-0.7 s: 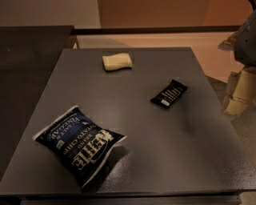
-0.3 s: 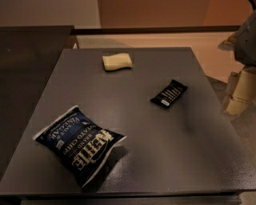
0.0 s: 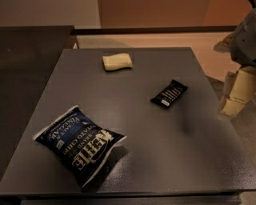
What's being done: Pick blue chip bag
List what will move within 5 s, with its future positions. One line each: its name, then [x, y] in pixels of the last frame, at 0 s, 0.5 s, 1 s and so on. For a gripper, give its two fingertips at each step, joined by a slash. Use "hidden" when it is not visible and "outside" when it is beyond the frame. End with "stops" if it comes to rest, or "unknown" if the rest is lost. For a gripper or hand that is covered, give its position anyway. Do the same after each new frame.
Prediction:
blue chip bag: [79, 143] [79, 143] [79, 143] [79, 143] [79, 143] [79, 143] [79, 144] [76, 140] [73, 135] [77, 128] [85, 108]
robot gripper with beige fingers: [223, 118]/[214, 48] [196, 123]/[188, 55] [170, 132]/[164, 64] [145, 141]/[142, 74] [120, 151]/[119, 84] [111, 155]/[111, 94] [101, 159]/[103, 104] [93, 155]/[95, 122] [92, 142]/[94, 131] [96, 129]/[97, 122] [104, 108]/[105, 102]

